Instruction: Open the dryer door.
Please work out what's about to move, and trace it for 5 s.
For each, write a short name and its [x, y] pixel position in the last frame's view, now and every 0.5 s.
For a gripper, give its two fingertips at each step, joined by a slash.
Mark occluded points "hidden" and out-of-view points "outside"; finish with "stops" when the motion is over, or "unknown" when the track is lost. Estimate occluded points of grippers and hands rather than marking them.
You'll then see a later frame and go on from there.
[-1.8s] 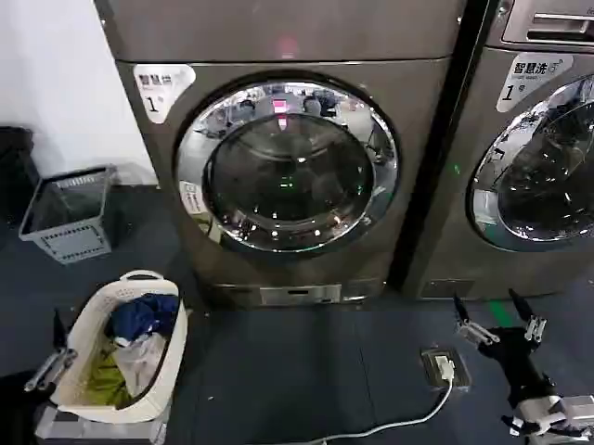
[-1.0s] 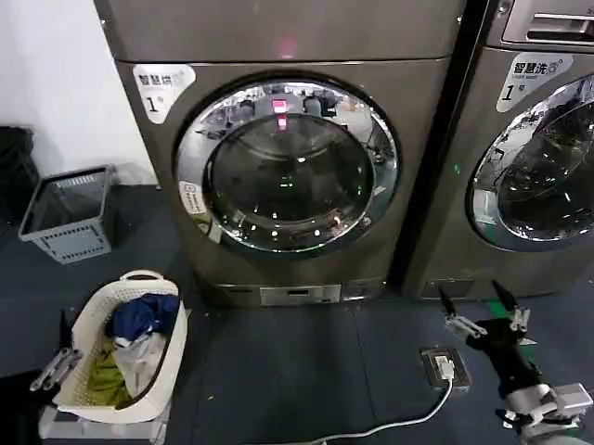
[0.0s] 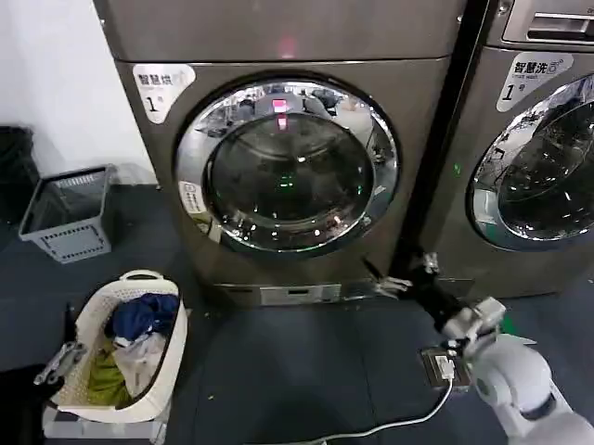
robot's left gripper: outside/[71, 284] outside/[73, 282] outside/[73, 283] outside/[72, 284] outside/[73, 283] outside/[73, 283] outside/[72, 283] outside/[71, 282] [7, 293]/[78, 283] [25, 274]/[90, 267] [36, 247]/[94, 244]
robot's right gripper: [329, 232]/[358, 212] [282, 225]/[308, 203] [249, 218]/[273, 196] [220, 215]/[244, 193] [203, 214]/[226, 192] [189, 207]/[212, 185] [178, 205]/[201, 183] [170, 206]/[193, 185] [166, 207]/[189, 186] [158, 216]/[180, 193] [153, 237]/[173, 212]

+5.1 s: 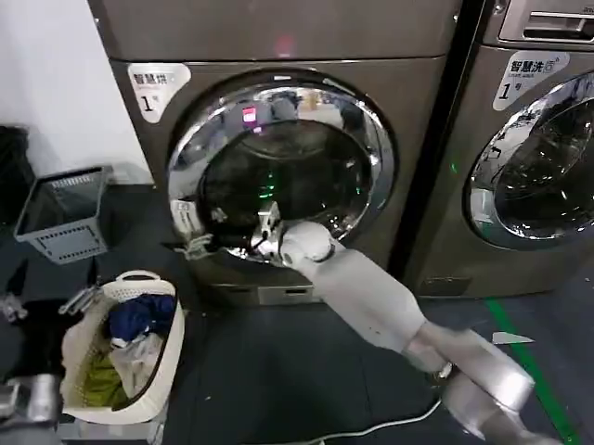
round chrome and glass dryer door: [281, 174] [281, 188] [280, 201] [281, 216] [294, 234] [318, 249] [348, 260] [386, 265] [421, 266] [457, 267] [484, 265]
robot's left gripper: [41, 241]/[97, 239] [74, 217]/[121, 221] [116, 214]/[157, 226] [167, 220]/[199, 240] [203, 241]/[227, 268] [225, 251]/[246, 283] [265, 264]/[282, 303] [318, 279]/[333, 327] [376, 289]/[389, 344] [430, 292]/[441, 350] [475, 290]/[487, 348]
robot's right gripper: [153, 242]/[172, 216] [150, 272]/[166, 238] [168, 317]/[176, 275] [204, 366]/[201, 316] [245, 406]/[233, 351] [295, 441]/[273, 381] outside/[329, 408] [408, 376]/[391, 327] [489, 331]/[492, 297] outside outside

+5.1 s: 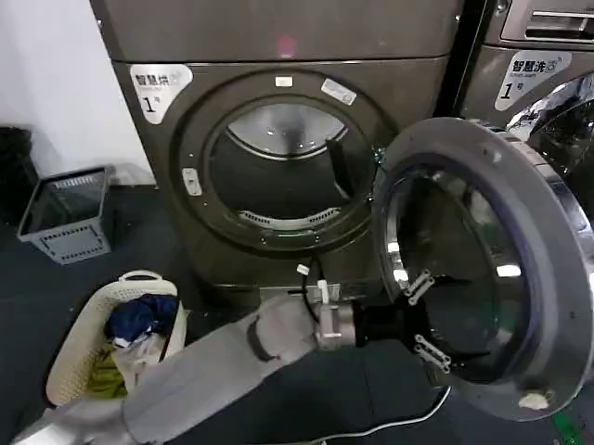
round chrome and glass dryer door: [487, 264] [498, 252] [503, 238] [504, 221] [504, 212] [503, 209] stops
robot's left gripper: [483, 290]/[495, 347] [524, 276]/[541, 332] [530, 238]/[549, 287] [519, 218]/[535, 259] [475, 205]/[487, 240] [462, 200]/[476, 233] [478, 200]/[493, 235] [507, 210]/[525, 249] [503, 228]/[524, 272] [414, 257]/[432, 302] [300, 275]/[319, 314]

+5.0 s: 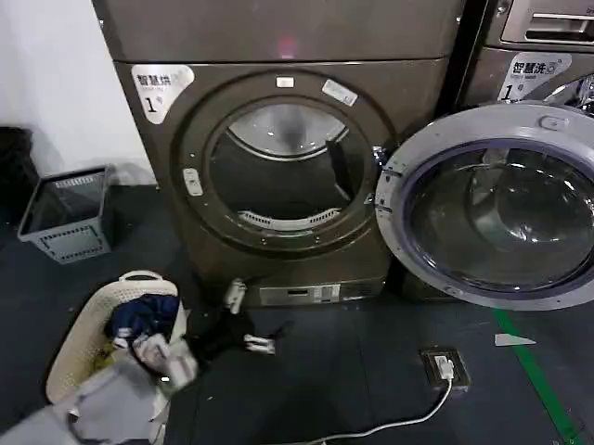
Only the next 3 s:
robot's left gripper: [300, 275]/[319, 314] [220, 292]/[243, 320] [155, 315]/[184, 327] [121, 317]/[153, 321] [102, 338]/[134, 334] [102, 341]/[134, 337] [105, 343]/[137, 340]

